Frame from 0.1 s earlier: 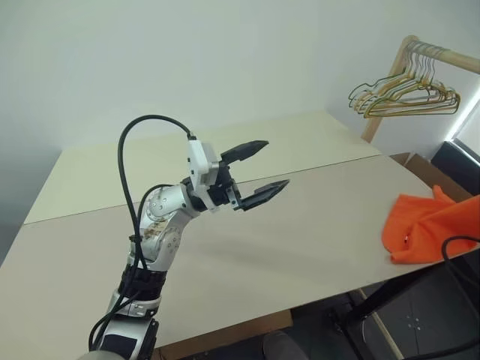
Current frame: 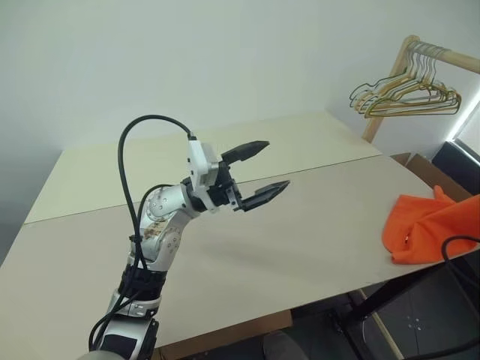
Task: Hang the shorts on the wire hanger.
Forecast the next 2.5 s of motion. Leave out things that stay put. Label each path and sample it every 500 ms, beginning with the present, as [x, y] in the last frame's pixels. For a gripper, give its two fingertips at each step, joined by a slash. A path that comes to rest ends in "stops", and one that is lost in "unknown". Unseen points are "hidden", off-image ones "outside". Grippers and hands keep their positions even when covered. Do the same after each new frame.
left gripper: [270, 142]/[290, 181] [273, 142]/[294, 183] [277, 142]/[297, 185] [252, 150]/[273, 189] [207, 164]/[230, 196] [174, 173]/[199, 200]

